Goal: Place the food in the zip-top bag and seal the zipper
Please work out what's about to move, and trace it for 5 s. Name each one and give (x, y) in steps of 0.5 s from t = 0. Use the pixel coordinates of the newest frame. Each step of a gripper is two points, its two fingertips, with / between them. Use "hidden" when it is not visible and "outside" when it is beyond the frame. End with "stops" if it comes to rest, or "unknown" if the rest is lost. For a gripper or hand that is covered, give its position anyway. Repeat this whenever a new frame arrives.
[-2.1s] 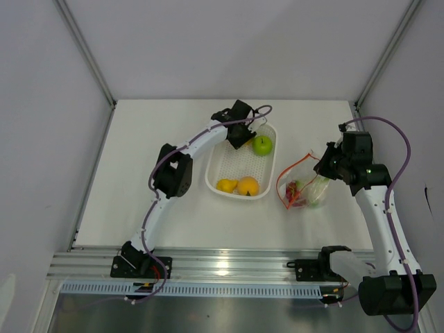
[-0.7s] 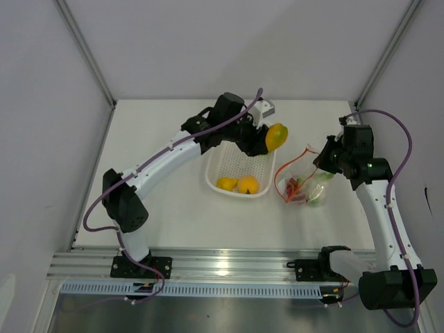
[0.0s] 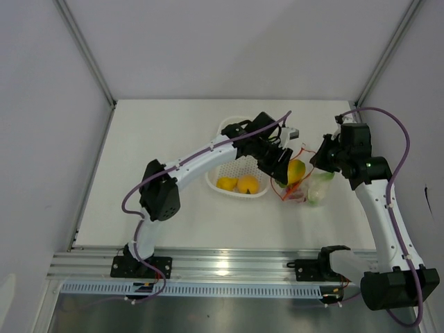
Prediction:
yellow-green mango: (293, 173) (291, 180) (290, 180) (290, 180) (290, 180) (289, 182) stops
robot's left gripper: (279, 178)/(286, 183) (277, 175)/(294, 183) (257, 149)/(278, 160) (239, 131)/(259, 129) (245, 148)/(263, 138) (247, 162)/(262, 146) (250, 159)/(261, 141) (241, 153)/(252, 135) (242, 142)/(254, 124) (246, 146)/(258, 129) (254, 145)/(265, 128)

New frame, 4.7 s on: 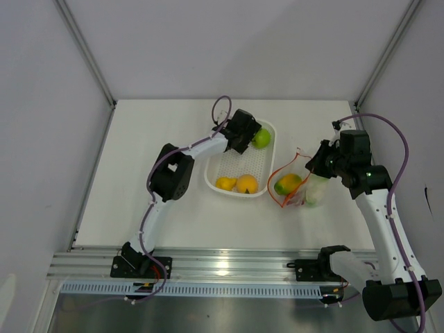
yellow-green mango: (288, 185) (288, 185) (288, 184) (289, 184) (289, 183) (289, 182) (284, 180) (281, 177) stops
green apple: (261, 138) (262, 138) (262, 142) (260, 148) (261, 145) (273, 155) (281, 167) (286, 169) (288, 172) stops
red grapes: (294, 195) (294, 195) (294, 195) (294, 195) (294, 194) (294, 194) (288, 190) stops
robot's left gripper: (247, 146)/(259, 129) (255, 145)/(266, 128) (257, 144)/(266, 129) (256, 152)/(264, 137) (257, 149)/(268, 136) (265, 145)/(279, 143) (275, 164)/(291, 167) (284, 160)/(302, 162) (282, 165)/(301, 166) (279, 165)/(299, 167) (252, 153)/(272, 157)

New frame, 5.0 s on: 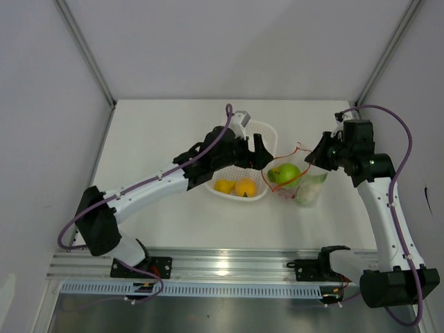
yellow-green mango: (280, 176) (280, 176) (280, 177) (291, 175) (299, 170) (303, 165) (303, 164) (302, 169) (307, 169) stops
green apple: (288, 175) (287, 176) (288, 176) (295, 176) (302, 170) (307, 165) (315, 164) (314, 167) (318, 170) stops
clear bag with orange zipper: (295, 176) (295, 176) (295, 176) (301, 173) (302, 168) (303, 166) (307, 167) (305, 175) stops
red grapes: (287, 189) (287, 189) (287, 189) (291, 187) (291, 183) (290, 181) (300, 185) (294, 186) (292, 184) stops
pale green cabbage: (311, 189) (311, 189) (311, 189) (310, 187) (305, 185) (300, 184) (310, 186) (313, 189) stops
robot's left gripper: (252, 153)/(272, 157) (251, 168)/(261, 170) (262, 175)/(267, 176) (280, 175)/(280, 175) (286, 175)/(286, 175) (291, 163)/(291, 163) (293, 166)/(293, 166) (282, 176)/(286, 177) (255, 156)/(273, 163) (227, 173)/(249, 176) (232, 183)/(254, 187)
robot's right gripper: (307, 159)/(307, 159) (305, 159)/(305, 159) (306, 159)/(306, 159) (321, 151)/(321, 151) (328, 149)/(328, 149) (327, 155)/(327, 155) (329, 145)/(329, 145) (325, 162)/(325, 162) (324, 161)/(324, 161) (321, 160)/(321, 160) (320, 160)/(320, 160)

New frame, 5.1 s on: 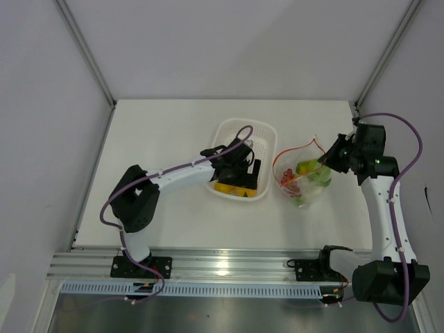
green apple: (318, 171) (318, 171) (318, 171) (317, 171) (314, 170) (308, 170) stops
orange with leaf: (246, 188) (246, 188) (247, 185) (251, 161) (277, 162) (291, 168) (285, 177) (291, 175) stops
robot's left gripper: (233, 183)/(255, 187) (235, 185)/(256, 189) (238, 183)/(255, 186) (237, 158)/(255, 162) (268, 157)/(283, 164) (283, 165)/(297, 170) (276, 161)/(296, 167) (251, 148)/(274, 153) (215, 165)/(238, 164) (216, 179)/(237, 176) (218, 188)/(240, 186)
robot's right gripper: (319, 160)/(319, 160) (318, 159)/(318, 159) (318, 160)/(318, 160) (316, 160)/(316, 160) (312, 160)/(312, 160) stops

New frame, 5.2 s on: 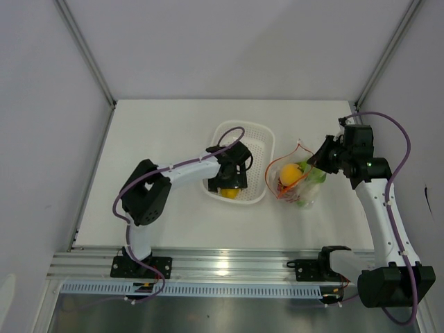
yellow pear: (230, 190) (230, 190) (234, 191) (239, 188) (247, 172) (266, 159) (284, 173) (288, 179) (284, 189) stops
robot's left gripper: (218, 191)/(240, 189) (220, 190)/(241, 188) (226, 194)/(245, 192) (233, 192)/(248, 191) (236, 171)/(251, 171) (265, 163)/(277, 167) (278, 174)/(290, 178) (281, 174)/(293, 178) (277, 179)/(295, 185) (252, 169)/(273, 176) (253, 174)/(274, 180)

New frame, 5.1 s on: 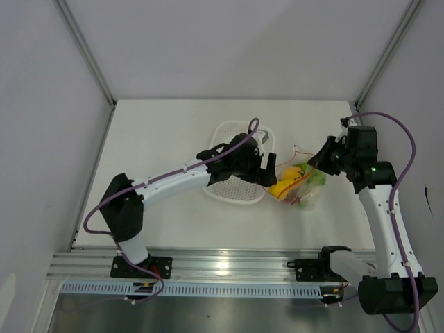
yellow-green mango: (302, 173) (301, 174) (300, 178) (307, 190) (303, 190) (304, 191) (304, 191) (305, 190) (306, 187) (307, 188) (309, 189)
green apple: (310, 173) (310, 174) (311, 180) (317, 192) (315, 192) (316, 194) (316, 194) (317, 193) (315, 189) (316, 188) (321, 192)
orange with leaf: (292, 177) (293, 179) (295, 183) (299, 193) (292, 190) (292, 187) (293, 187) (294, 189) (298, 192) (302, 195) (306, 196)
yellow pear: (281, 189) (284, 194) (289, 197) (295, 208) (285, 201) (284, 198) (284, 199) (287, 201) (296, 204) (303, 207) (307, 211)
clear bag with orange zipper: (296, 179) (298, 180) (299, 182) (304, 193) (298, 192) (298, 190) (298, 190) (299, 191) (303, 191) (306, 193) (311, 196)
red grapes: (290, 194) (290, 196) (280, 190) (288, 201) (282, 199) (282, 200) (282, 200) (283, 199) (286, 201) (290, 206) (291, 207)
pale green cabbage: (312, 190) (312, 191) (306, 193) (311, 206) (305, 209) stops
robot's left gripper: (254, 175)/(275, 182) (278, 176)/(279, 176) (298, 170)/(298, 170) (305, 181)/(305, 181) (297, 180)/(304, 185) (279, 148)/(295, 162) (279, 163)/(292, 177) (291, 177)/(291, 177) (295, 179)/(295, 179) (301, 182)/(301, 182) (305, 182)/(305, 182)
robot's right gripper: (309, 162)/(309, 162) (310, 163)/(310, 163) (316, 173)/(316, 173) (313, 183)/(313, 183) (312, 180)/(312, 180) (312, 182)/(312, 182) (312, 181)/(312, 181) (310, 179)/(313, 181) (309, 172)/(319, 178) (321, 156)/(333, 163) (323, 156)/(332, 162)

